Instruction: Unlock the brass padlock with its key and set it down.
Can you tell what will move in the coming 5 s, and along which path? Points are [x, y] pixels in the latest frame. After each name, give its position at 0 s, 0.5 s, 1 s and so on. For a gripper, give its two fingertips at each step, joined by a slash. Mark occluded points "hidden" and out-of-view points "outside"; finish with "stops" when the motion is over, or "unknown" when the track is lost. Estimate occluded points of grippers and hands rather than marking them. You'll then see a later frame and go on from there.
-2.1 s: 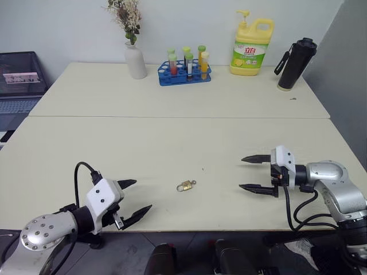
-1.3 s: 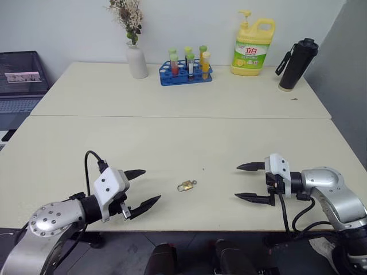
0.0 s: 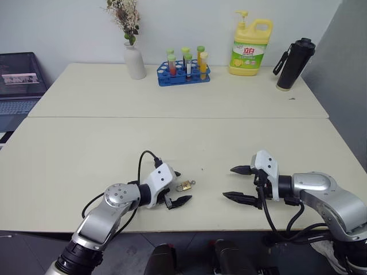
brass padlock: [185, 186] [185, 185] [190, 184] [199, 170] stops
small silver key: [193, 183] [193, 182] [199, 183] [211, 171] [211, 172] [210, 172] [210, 173] [209, 173] [209, 173] [209, 173] hidden
left gripper: [181, 174]/[192, 196] [187, 180]/[192, 187] [193, 180]/[196, 188] [206, 165]/[204, 174] stops
right gripper: [230, 170]/[222, 194] [230, 169]/[222, 192] [229, 169]/[222, 193] [229, 165]/[221, 190] [216, 168]/[210, 187] [211, 169]/[209, 177] [208, 171]/[207, 173] [206, 172]/[206, 174] [206, 171]/[205, 177] [206, 169]/[203, 182] [201, 169]/[198, 178]

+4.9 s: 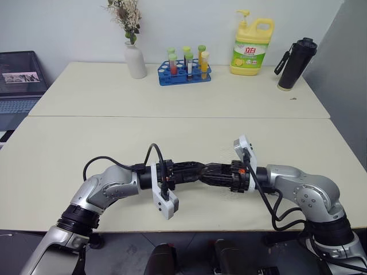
brass padlock: [199, 172] [200, 172] [204, 164] [204, 163] [203, 162] [203, 162] [203, 161] [203, 163] [204, 164] [207, 165] [210, 173]
left gripper: [205, 166]/[203, 176] [205, 168]/[202, 180] [200, 165]/[200, 193] [187, 140]/[188, 142] [192, 150]/[193, 152] [199, 161]/[199, 163] [201, 164]/[202, 166] [200, 158]/[201, 160] [199, 151]/[199, 154] [182, 160]/[183, 173] [186, 170]/[185, 200]
right gripper: [201, 168]/[198, 178] [200, 171]/[196, 176] [205, 163]/[202, 168] [206, 162]/[204, 167] [205, 160]/[202, 165] [205, 159]/[202, 165] [205, 160]/[202, 165] [205, 162]/[202, 167] [205, 163]/[202, 169] [208, 166]/[205, 171] [212, 173]/[209, 179]

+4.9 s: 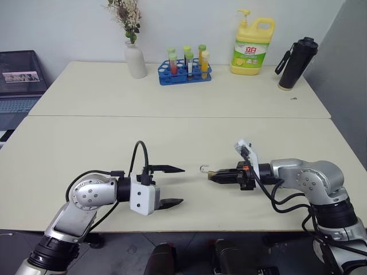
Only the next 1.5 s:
brass padlock: [209, 173] [212, 174] [216, 178] [213, 178]
left gripper: [185, 171]/[183, 200] [188, 170]/[189, 199] [187, 165]/[190, 194] [167, 163]/[175, 188]
right gripper: [212, 173]/[209, 179] [214, 174]/[211, 179] [235, 168]/[225, 179] [236, 157]/[233, 183]

